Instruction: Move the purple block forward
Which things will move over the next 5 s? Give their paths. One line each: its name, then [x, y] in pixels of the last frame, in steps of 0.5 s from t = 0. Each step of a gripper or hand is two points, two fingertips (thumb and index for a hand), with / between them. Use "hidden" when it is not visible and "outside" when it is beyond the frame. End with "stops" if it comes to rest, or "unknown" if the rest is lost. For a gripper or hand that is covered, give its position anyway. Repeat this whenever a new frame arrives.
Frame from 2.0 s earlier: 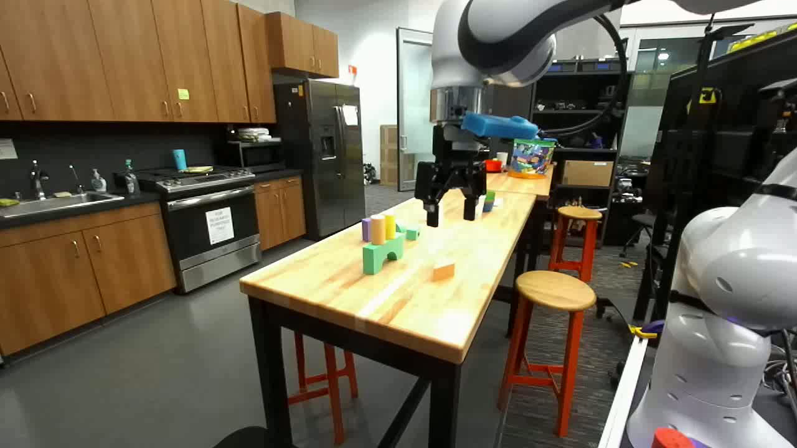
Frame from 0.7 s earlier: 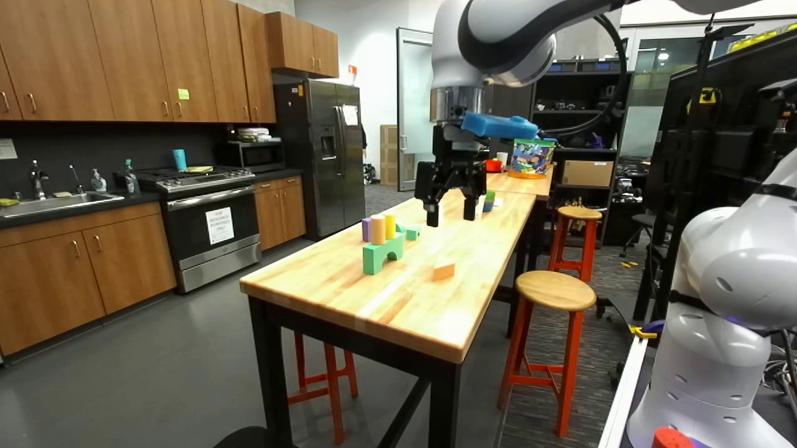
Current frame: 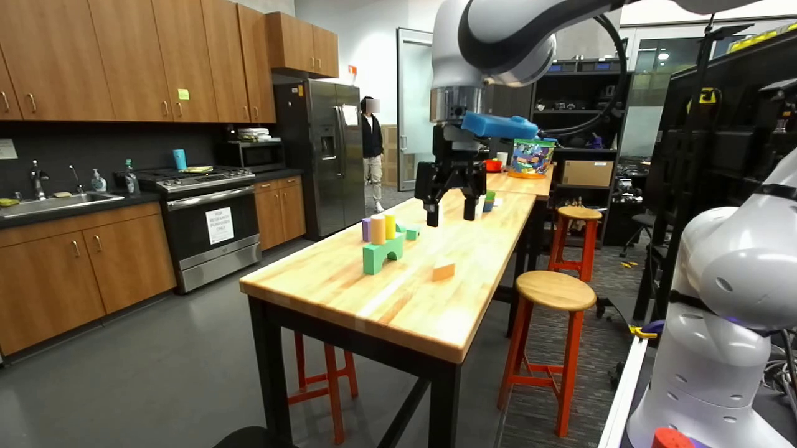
human hand on the left: outside [369, 169]/[367, 173] [366, 174]/[365, 177] [364, 175]/[362, 179] outside outside [141, 194]/[141, 199] outside outside outside outside
human hand on the right: outside [397, 164]/[398, 168] [400, 172]/[401, 176] [379, 178]/[380, 182] [325, 187]/[327, 191] [264, 199]/[267, 204] [203, 215]/[207, 220] [88, 223]/[96, 227] outside outside outside
gripper: [466, 224]/[433, 230] [466, 224]/[433, 230] [466, 224]/[433, 230] [466, 224]/[433, 230] [459, 225]/[424, 231] [366, 218]/[315, 216] [336, 185]/[287, 179] [361, 181]/[319, 174] [389, 171]/[351, 163] stops

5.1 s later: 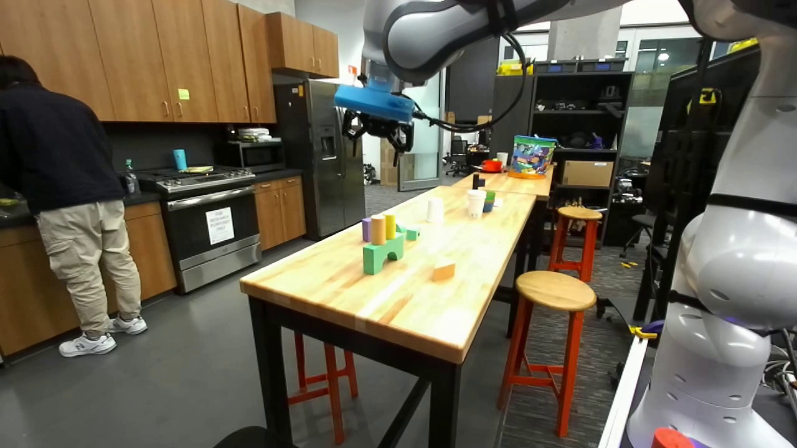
gripper: [393, 167]/[357, 158] [411, 161]/[378, 154] [415, 174]/[382, 169] [422, 180]/[390, 175] [423, 178]/[394, 171] [415, 176]/[386, 169] [414, 178]/[386, 172] [414, 180]/[386, 174] [415, 191]/[389, 186] [410, 195]/[385, 190] [406, 194]/[381, 188]

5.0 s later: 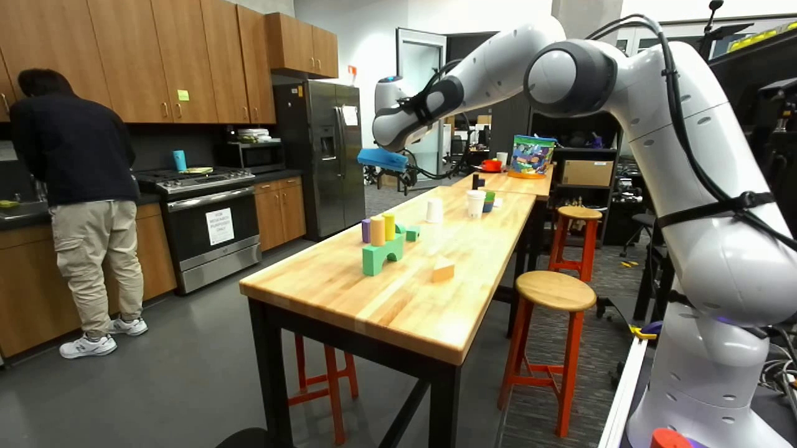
gripper: [406, 194]/[381, 188] [403, 194]/[379, 188] [403, 194]/[379, 188] [403, 194]/[379, 188] [401, 196]/[376, 190] [381, 204]/[356, 198] [377, 203]/[354, 197] [384, 203]/[362, 196] [388, 203]/[366, 196] [387, 209]/[366, 202] [387, 210]/[365, 203]

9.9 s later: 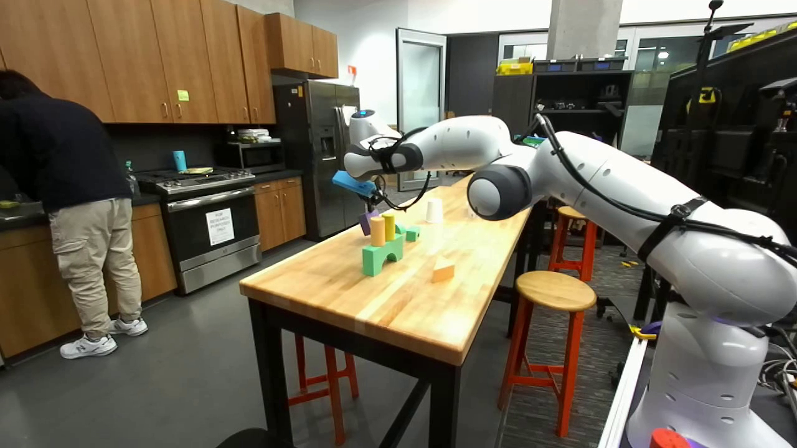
purple block with hole: [371, 223] [370, 221] [371, 219] [371, 218] [374, 216] [383, 212] [395, 211] [401, 211] [404, 207] [412, 204] [426, 202]
gripper: [372, 210]/[371, 210] [371, 207]/[371, 206] [373, 206]/[372, 206] [372, 206]/[372, 206] [374, 202]/[374, 202] [382, 198]/[382, 198] [398, 197]/[398, 197] [402, 198]/[401, 198] [404, 194]/[404, 194] [412, 191]/[412, 191] [427, 189]/[426, 189]

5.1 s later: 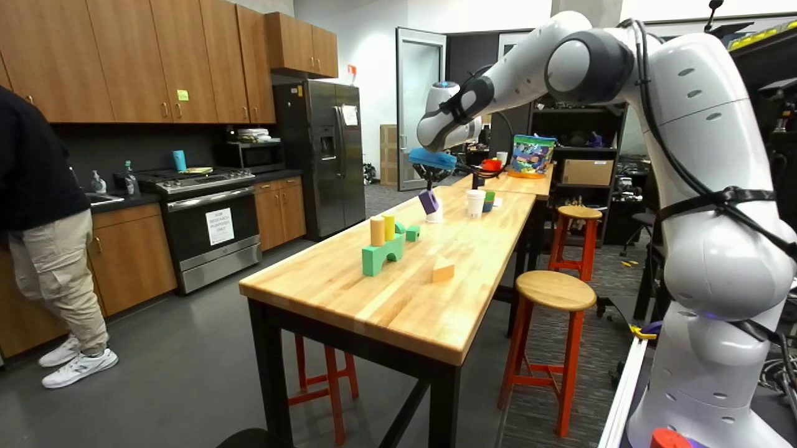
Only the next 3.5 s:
purple block with hole: [428, 202] [439, 210] [442, 218] [441, 222] [436, 223] [431, 227] [433, 235] [435, 243]
human hand on the left: outside [85, 229]/[80, 239] [117, 228]/[114, 236] [205, 224]/[200, 230] [309, 208]/[306, 214] [370, 192]/[369, 197] outside outside
gripper: [429, 189]/[429, 189] [442, 196]/[442, 196] [443, 205]/[442, 205] [444, 208]/[444, 208] [438, 211]/[438, 211] [433, 211]/[433, 211] [435, 215]/[432, 213] [440, 216]/[428, 211]

